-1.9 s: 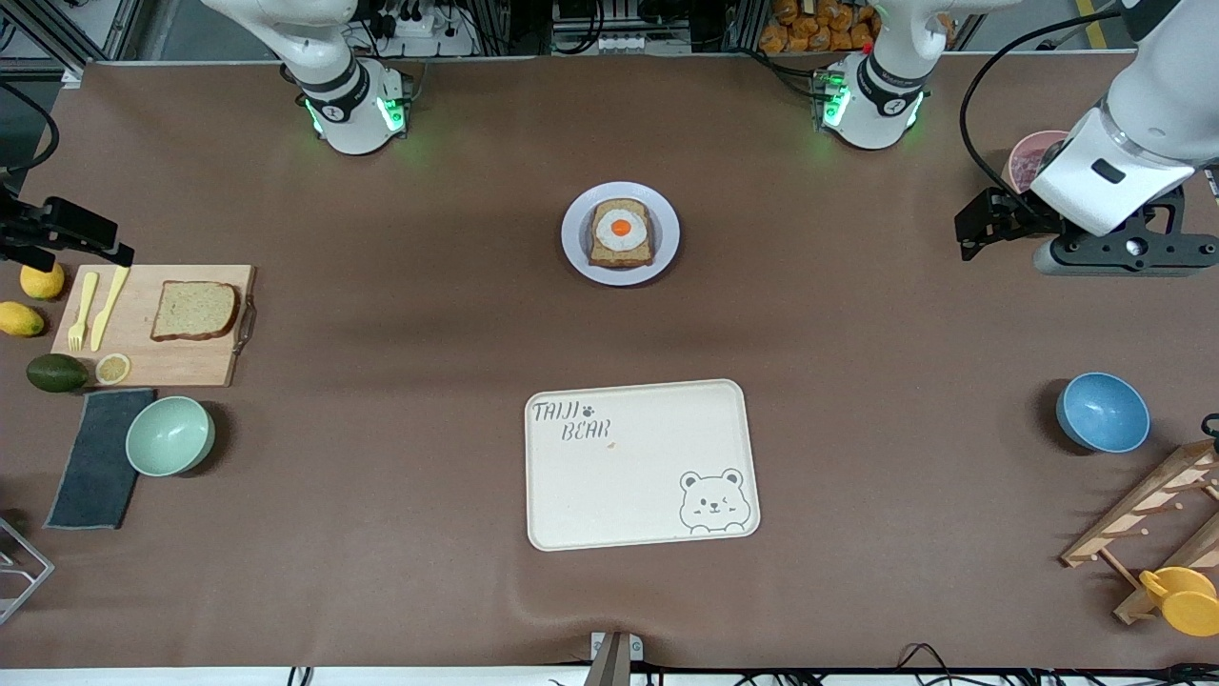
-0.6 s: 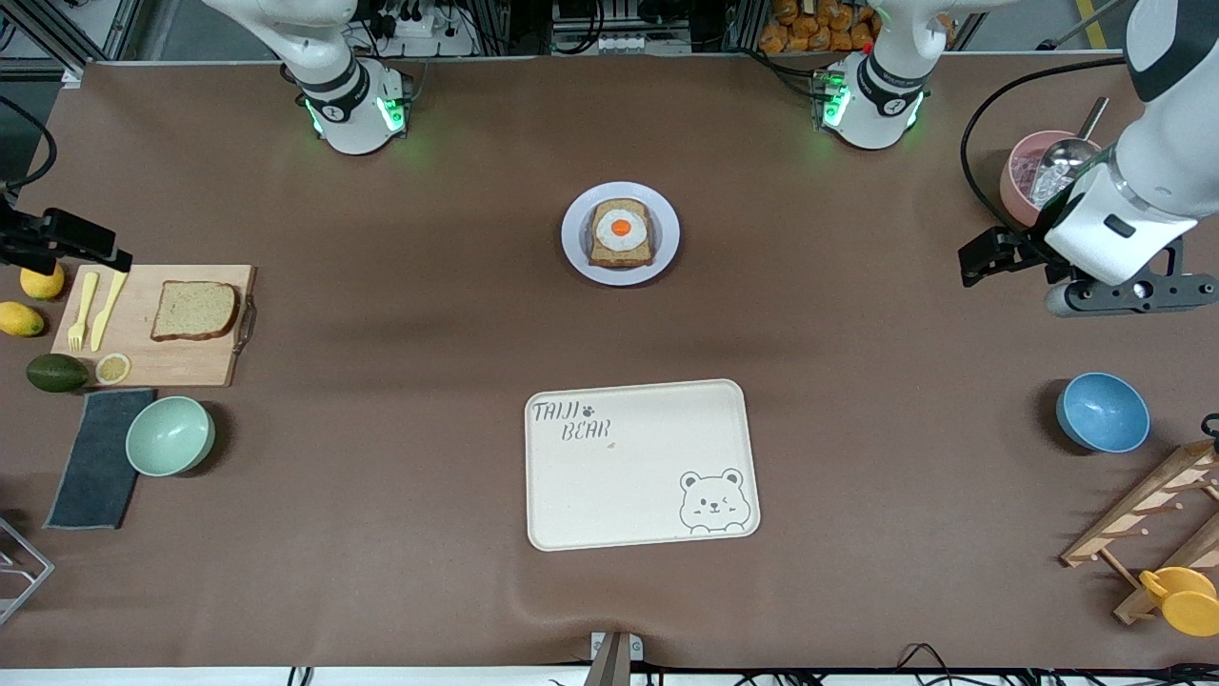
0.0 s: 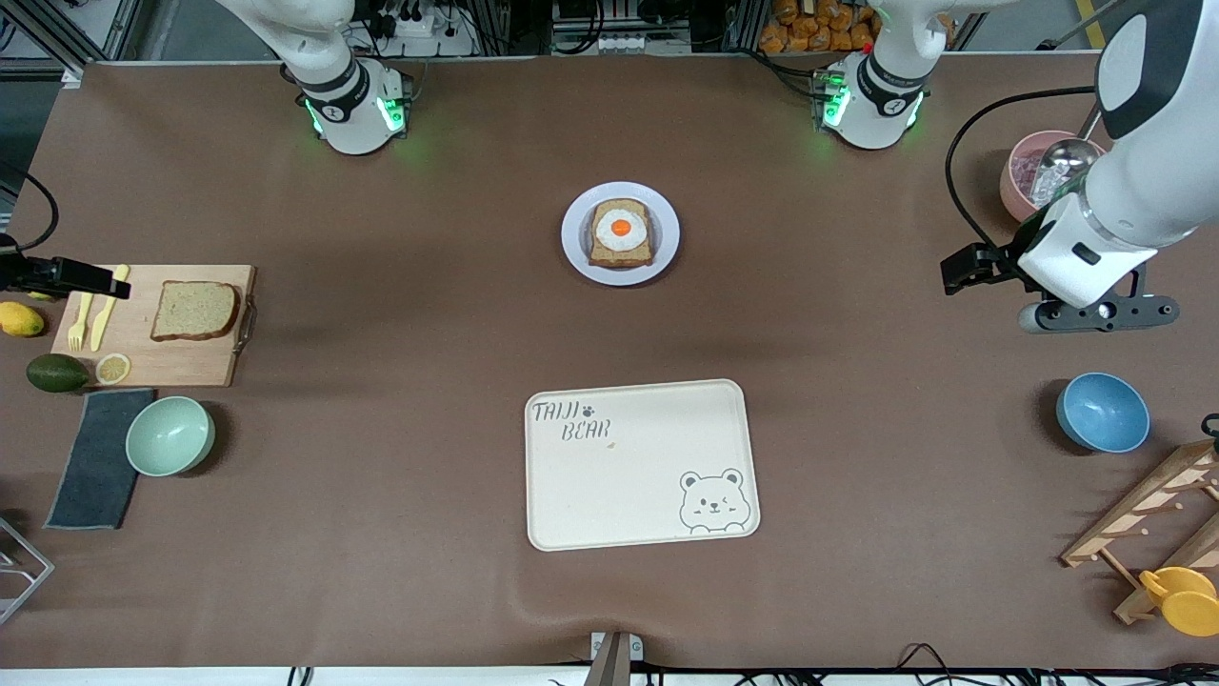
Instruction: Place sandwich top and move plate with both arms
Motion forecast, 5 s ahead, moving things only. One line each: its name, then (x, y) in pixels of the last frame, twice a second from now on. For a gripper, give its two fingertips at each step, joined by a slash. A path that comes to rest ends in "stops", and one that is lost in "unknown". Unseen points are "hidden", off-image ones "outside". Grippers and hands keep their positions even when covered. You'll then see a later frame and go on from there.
plain bread slice: (194, 311) (194, 311) (194, 311) (194, 311) (194, 311) (194, 311) (194, 311) (194, 311) (197, 311) (201, 317) (247, 321)
robot's right gripper: (70, 291)/(126, 292) (76, 305)/(126, 301) (96, 319)/(139, 312) (108, 323)/(143, 317) (122, 323)/(150, 318) (134, 324)/(157, 319) (147, 323)/(165, 319) (158, 321)/(160, 320) (158, 320)/(159, 320) (147, 324)/(148, 324) (181, 327)/(181, 326)

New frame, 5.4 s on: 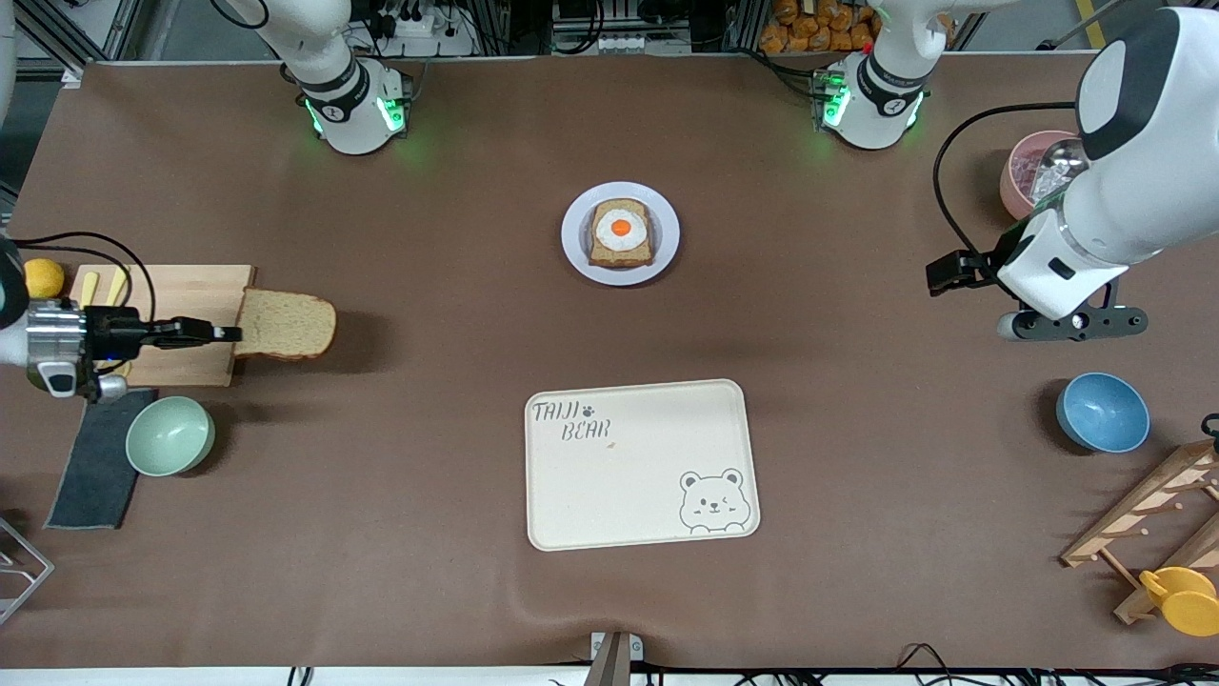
plain bread slice: (284, 324) (362, 326) (472, 315) (525, 290) (576, 260) (599, 247) (613, 239) (626, 231) stops
robot's left gripper: (933, 290)/(1004, 288) (933, 290)/(1003, 288) (933, 290)/(1003, 287) (932, 290)/(1002, 288) (931, 291)/(1001, 289) (931, 292)/(1001, 289) (931, 292)/(1000, 289) (929, 291)/(999, 289) (927, 291)/(996, 289) (857, 308)/(916, 308) (792, 309)/(845, 312)
robot's right gripper: (239, 334)/(240, 334) (324, 338)/(324, 337) (438, 328)/(439, 327) (490, 299)/(491, 298) (548, 273)/(549, 273) (566, 253)/(566, 252) (585, 241)/(586, 240) (598, 236)/(599, 235) (587, 246)/(597, 241) (570, 258)/(585, 251) (516, 274)/(536, 268)

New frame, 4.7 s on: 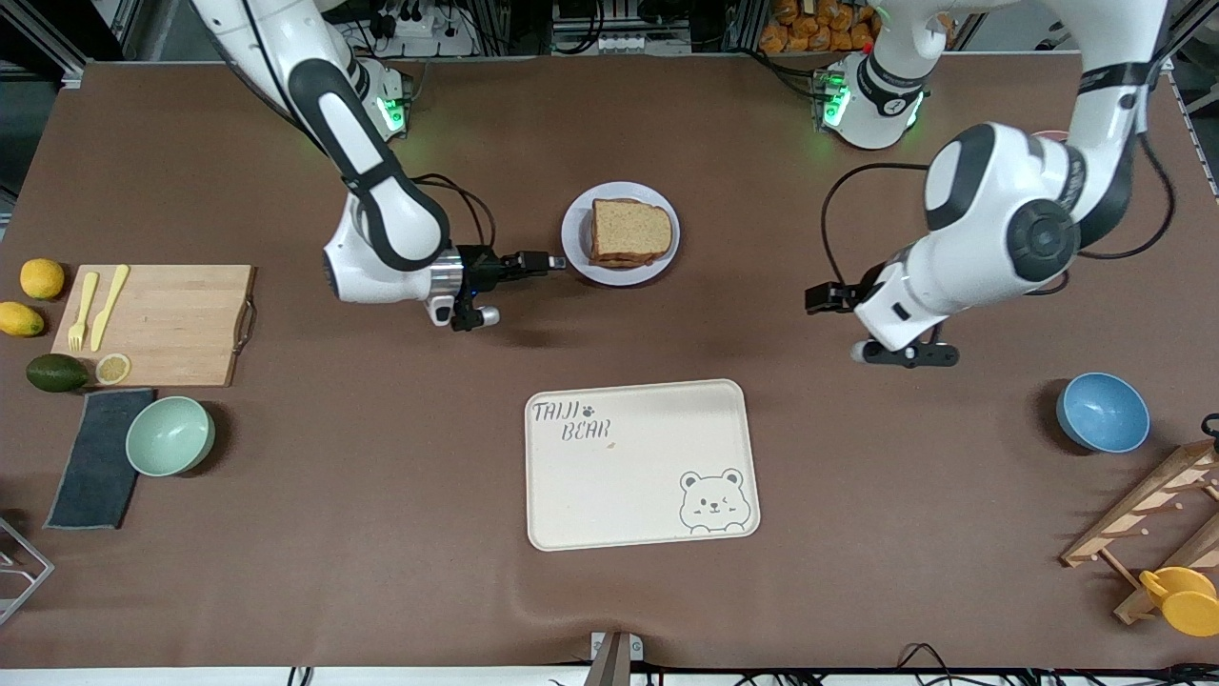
robot's left gripper: (812, 309)/(867, 312) (782, 306)/(831, 308) (750, 292)/(794, 290) (721, 284)/(764, 282) (687, 268)/(729, 267) (676, 253)/(718, 252) (675, 247)/(716, 247) (674, 249)/(716, 249) (668, 240)/(710, 240) (661, 232)/(704, 233) (648, 228)/(691, 228)
robot's right gripper: (551, 265)/(568, 259) (468, 288)/(493, 279) (319, 314)/(352, 301) (200, 312)/(248, 301) (88, 271)/(159, 272) (9, 180)/(94, 181) (57, 194)/(139, 192) (62, 209)/(145, 206) (56, 213)/(142, 213) (57, 220)/(142, 220) (56, 223)/(140, 224)

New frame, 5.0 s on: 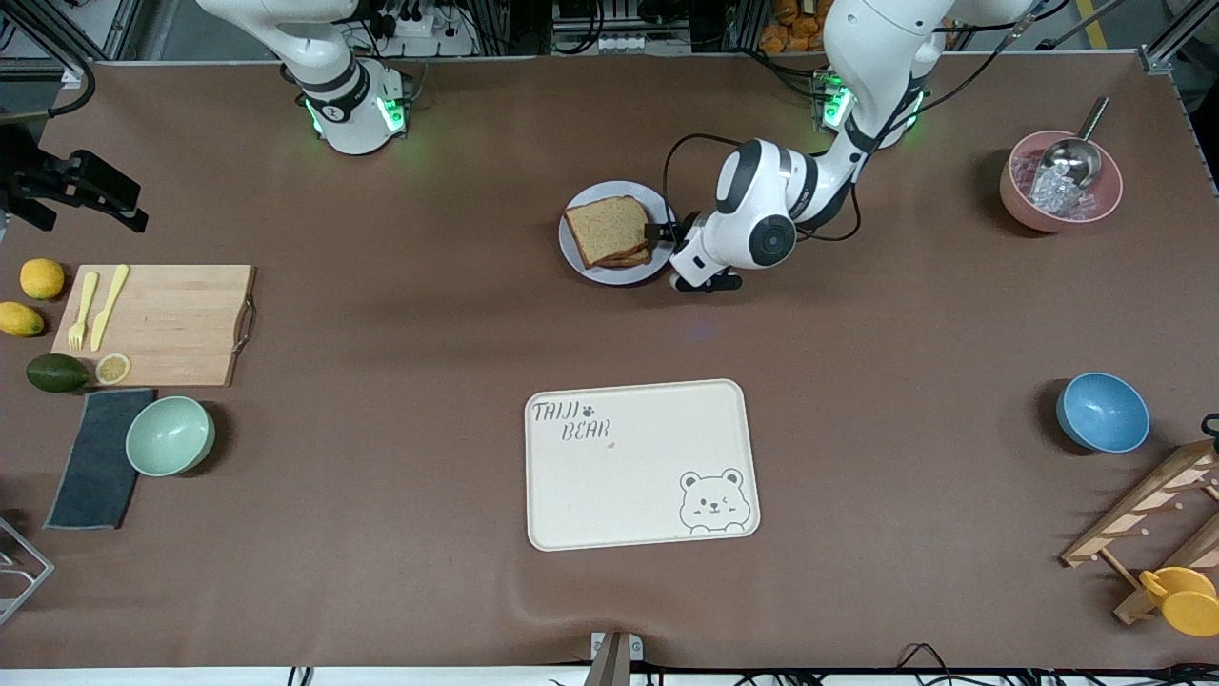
plain bread slice: (608, 231) (606, 229) (610, 228) (604, 240) (601, 264) (598, 289) (597, 315) (603, 341) (612, 409) (618, 436) (624, 464)
white round plate: (617, 232) (613, 231) (613, 229) (614, 233) (614, 245) (615, 260) (612, 283) (616, 310) (621, 373) (626, 400) (631, 428)
toast with fried egg: (619, 232) (617, 232) (615, 231) (615, 235) (615, 247) (615, 262) (612, 285) (616, 312) (621, 376) (626, 403) (631, 430)
robot's left gripper: (649, 229)/(691, 229) (646, 223)/(682, 224) (649, 219)/(664, 221) (651, 225)/(661, 227) (658, 235)/(666, 235) (649, 260)/(652, 260) (647, 279)/(651, 279) (656, 309)/(659, 309) (658, 375)/(662, 374) (673, 416)/(676, 415) (675, 432)/(678, 431)

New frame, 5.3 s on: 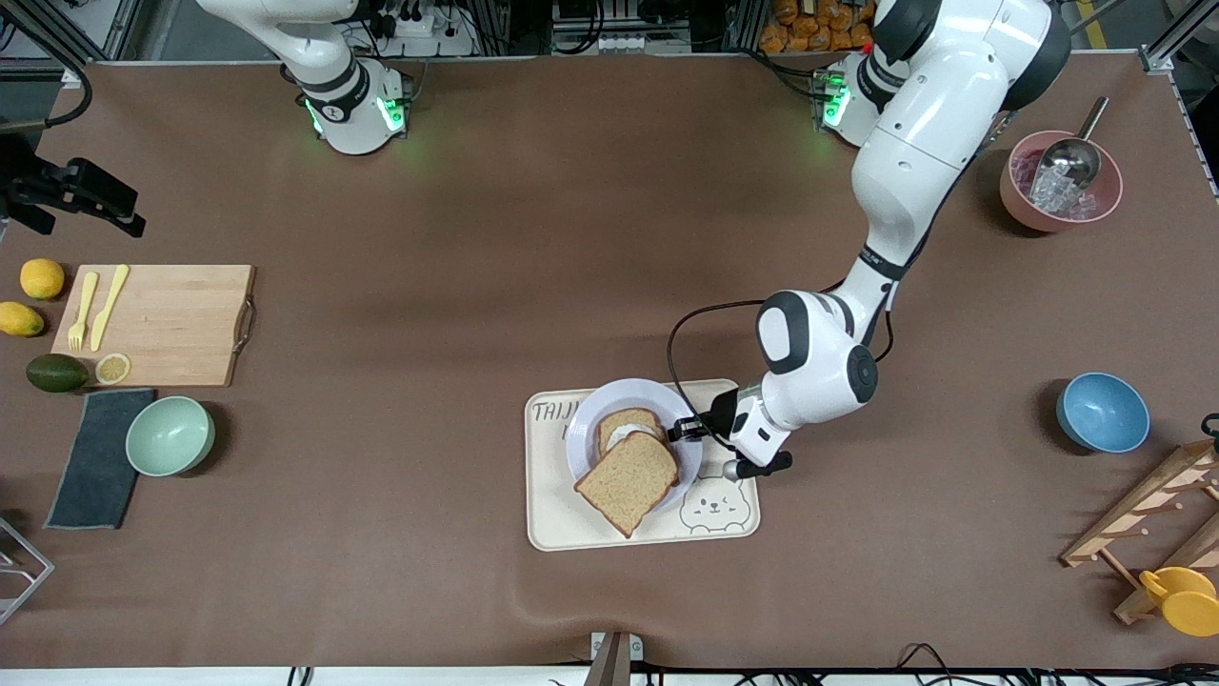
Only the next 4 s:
robot's left gripper: (669, 436)/(672, 436) (653, 447)/(677, 444) (664, 449)/(703, 445) (755, 429)/(798, 426) (925, 349)/(981, 348) (993, 264)/(1060, 262) (1007, 229)/(1084, 231) (1008, 217)/(1092, 220) (990, 220)/(1073, 224)

